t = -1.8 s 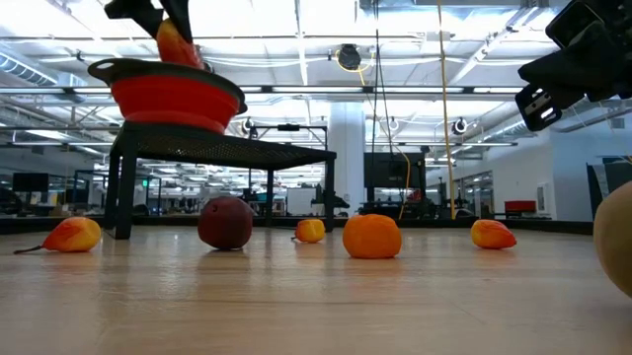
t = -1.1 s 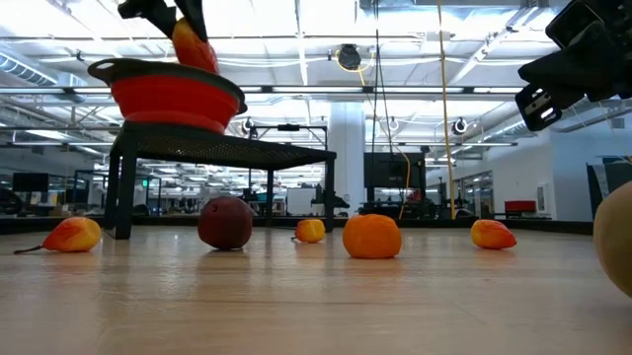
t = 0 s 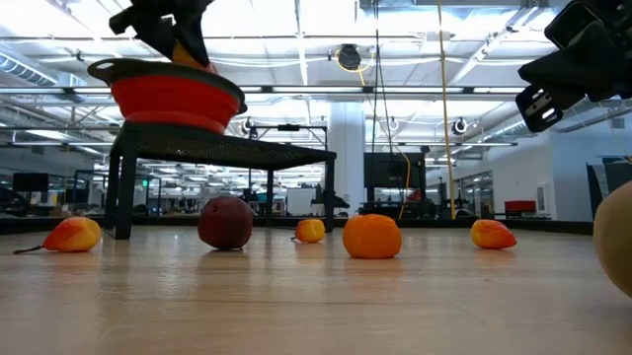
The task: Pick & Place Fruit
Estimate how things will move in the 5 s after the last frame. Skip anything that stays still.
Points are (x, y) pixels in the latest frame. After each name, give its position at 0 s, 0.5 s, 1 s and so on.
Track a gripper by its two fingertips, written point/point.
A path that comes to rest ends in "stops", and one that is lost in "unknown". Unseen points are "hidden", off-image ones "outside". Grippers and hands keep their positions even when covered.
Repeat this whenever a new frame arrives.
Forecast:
robot's left gripper: (192, 66)/(208, 63) (198, 61)/(213, 61) (193, 73)/(208, 74) (190, 74)/(209, 76) (184, 62)/(211, 61) outside outside outside (200, 107)/(247, 80) (208, 186)/(256, 173) (207, 187)/(254, 175)

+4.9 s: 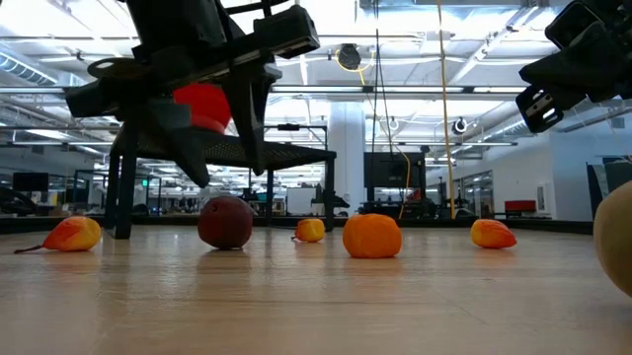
robot's left gripper: (208, 187)/(256, 175) (210, 186)/(256, 174) (206, 186)/(252, 175) (201, 188)/(267, 175) (203, 219)/(270, 217) (208, 227)/(265, 228) (219, 222)/(254, 222) (283, 44)/(310, 17) outside outside outside

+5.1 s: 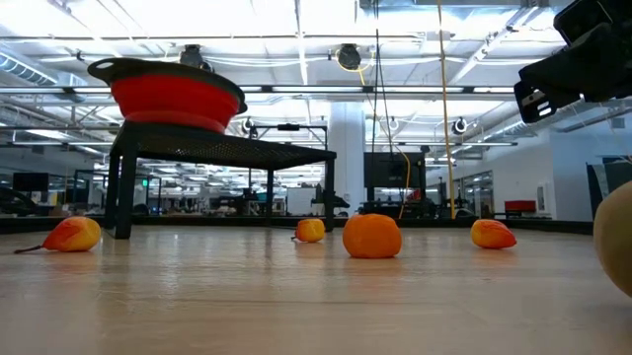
robot's left gripper: outside outside outside outside outside (239, 51)/(254, 43) (183, 77)/(199, 73) (179, 88)/(196, 86) (186, 109)/(201, 110) (184, 110)/(201, 112) (180, 104)/(203, 105)

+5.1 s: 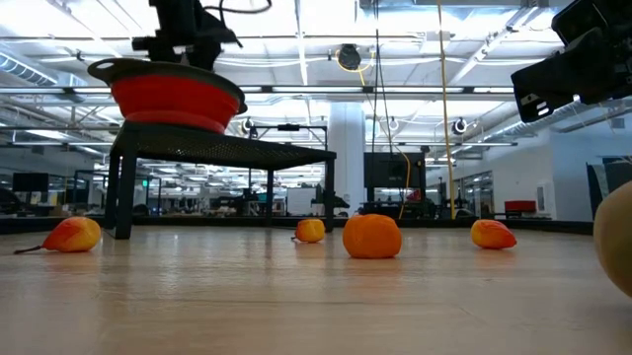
robot's left gripper: (181, 96)/(204, 96) (191, 61)/(213, 50) (190, 15)/outside outside outside outside/(2, 56) (25, 111)/(33, 113) (19, 152)/(27, 155) (31, 157)/(44, 148) (64, 162)/(74, 156) (73, 182)/(82, 182)

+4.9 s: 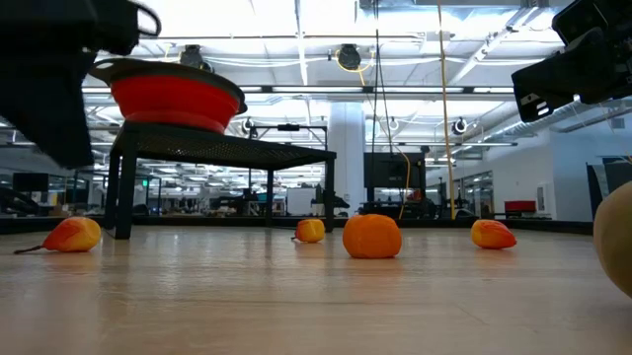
red-yellow pear with stem: (72, 235) (72, 235) (72, 235) (86, 214) (108, 179) (131, 145) hidden hidden hidden hidden hidden
robot's left gripper: (80, 172)/(90, 170) (79, 204)/(81, 208) (83, 217)/(70, 228) (87, 246)/(70, 265) (73, 259)/(68, 267) (107, 197)/(111, 192) outside outside outside outside outside

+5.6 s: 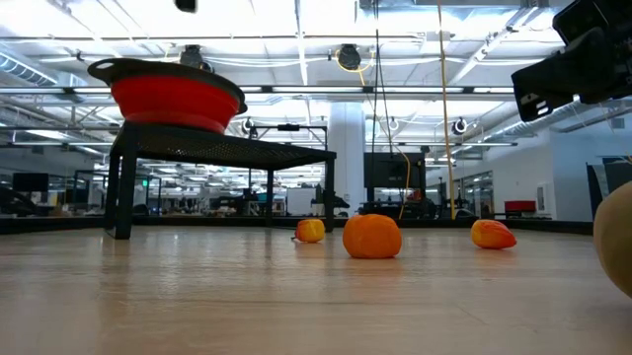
red-yellow pear with stem: hidden hidden (246, 8) (175, 59) hidden hidden hidden hidden hidden hidden hidden
robot's left gripper: outside outside (248, 18)/(254, 10) (176, 64)/(183, 62) (154, 79)/(163, 78) (146, 93)/(154, 93) (146, 98)/(155, 99) (147, 101)/(156, 101) (148, 99)/(156, 100) (147, 97)/(161, 98) (142, 94)/(165, 95)

